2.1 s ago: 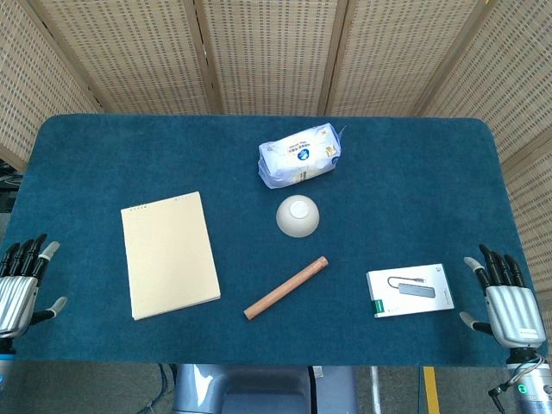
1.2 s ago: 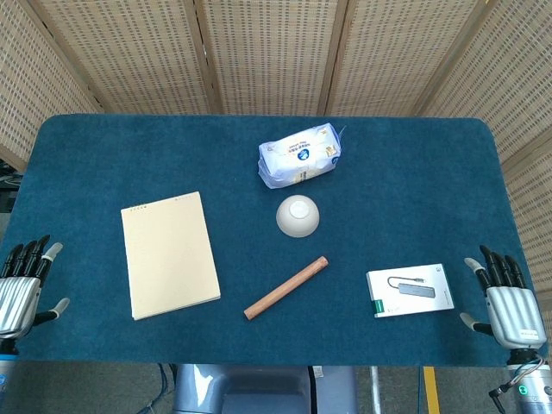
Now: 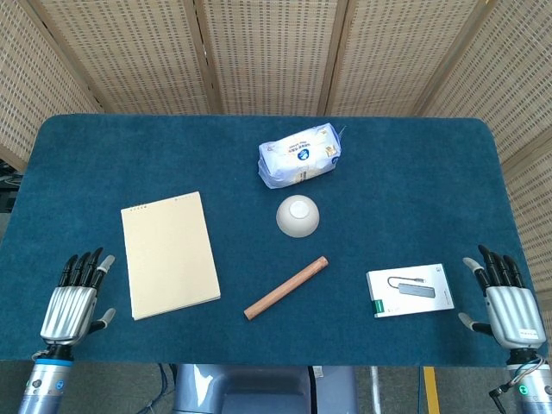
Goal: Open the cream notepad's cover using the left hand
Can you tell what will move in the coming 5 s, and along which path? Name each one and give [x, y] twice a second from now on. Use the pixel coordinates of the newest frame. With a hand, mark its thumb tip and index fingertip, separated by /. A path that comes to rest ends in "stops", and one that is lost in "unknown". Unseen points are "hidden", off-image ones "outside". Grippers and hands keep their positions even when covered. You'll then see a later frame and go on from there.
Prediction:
cream spiral notepad: [169, 254] [169, 254] [169, 254] [169, 254] [169, 254] [169, 254] [169, 254] [169, 252] [171, 248] [172, 245] [172, 242]
left robot hand: [113, 310]/[112, 257] [129, 317]/[134, 265] [139, 319]/[145, 270] [142, 321]/[149, 271] [144, 319]/[151, 270] [146, 319]/[152, 271] [145, 317]/[151, 270] [143, 316]/[149, 268] [143, 311]/[150, 267] [144, 306]/[150, 268] [142, 302]/[146, 272]

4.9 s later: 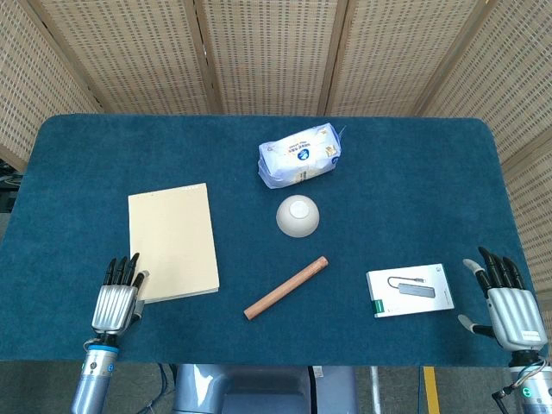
cream spiral notepad: [172, 242] [172, 242] [172, 241] [172, 242] [172, 247] [168, 261] [161, 277] [159, 290] [160, 298] stops
left robot hand: [142, 303]/[147, 273] [141, 300]/[143, 272] [140, 298]/[142, 269] [140, 292]/[141, 274] [141, 295]/[142, 277] [132, 310]/[134, 292] [122, 328]/[124, 309] [121, 347]/[125, 328] [126, 355]/[131, 337] [122, 321]/[124, 309] [114, 269]/[115, 254]

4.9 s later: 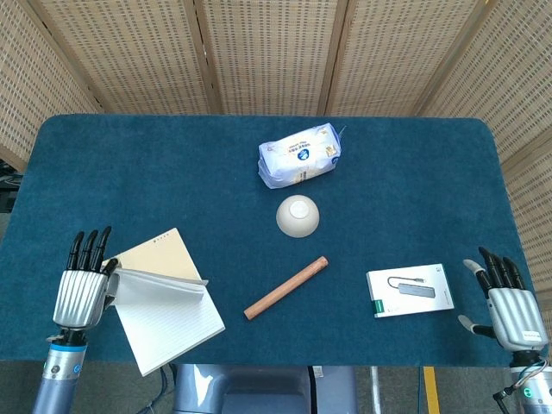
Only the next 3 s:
cream spiral notepad: [161, 298] [154, 285] [148, 270] [140, 258] [135, 253] stops
left robot hand: [116, 278]/[117, 263] [106, 235]/[105, 218] [93, 203]/[90, 184] [69, 187]/[65, 167] [53, 190]/[48, 171] [56, 207]/[45, 158] [71, 219]/[59, 163]

